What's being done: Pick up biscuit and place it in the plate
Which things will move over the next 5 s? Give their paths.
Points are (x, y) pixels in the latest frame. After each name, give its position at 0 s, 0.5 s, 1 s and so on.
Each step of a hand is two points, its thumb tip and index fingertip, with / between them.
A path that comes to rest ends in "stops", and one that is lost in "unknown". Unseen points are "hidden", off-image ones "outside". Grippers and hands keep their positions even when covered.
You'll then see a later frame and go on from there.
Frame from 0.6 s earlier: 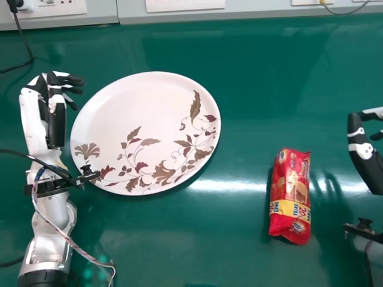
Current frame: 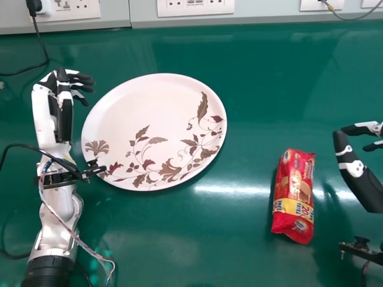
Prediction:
red biscuit packet: (294, 196) (293, 196) (292, 197) (291, 197) (291, 197) (292, 197) (290, 197) (293, 197) (290, 196) (291, 190) (292, 185)
left robot hand: (61, 69)/(93, 80) (58, 68)/(89, 79) (54, 67)/(85, 79) (54, 67)/(83, 79) (58, 67)/(86, 80) (59, 67)/(87, 80) (60, 68)/(88, 80) stops
right robot hand: (338, 132)/(342, 130) (322, 155)/(337, 145) (305, 177)/(332, 161) (291, 194)/(324, 175) (281, 201)/(312, 187) (282, 200)/(310, 195) (279, 199)/(310, 196) (278, 187)/(312, 179) (270, 188)/(306, 179) (270, 182)/(304, 173) (270, 175)/(301, 167)

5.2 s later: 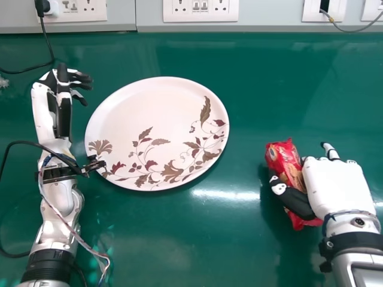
red biscuit packet: (293, 182) (294, 170) (284, 127) (215, 84) (163, 84) (151, 100) (155, 100) (148, 100) (148, 101) (147, 101) (143, 100)
left robot hand: (62, 64)/(90, 78) (64, 64)/(93, 79) (65, 62)/(94, 78) (67, 57)/(96, 73) (69, 52)/(97, 67) (67, 48)/(95, 61) (65, 47)/(94, 58) (64, 46)/(92, 55) (59, 45)/(85, 48) (53, 45)/(71, 40) (43, 47)/(63, 45)
right robot hand: (270, 173)/(300, 164) (274, 157)/(306, 147) (263, 114)/(298, 99) (192, 78)/(223, 52) (140, 83)/(164, 55) (129, 99)/(147, 76) (135, 101)/(153, 74) (134, 103)/(154, 63) (147, 89)/(170, 45) (215, 58)/(241, 28) (261, 52)/(281, 37)

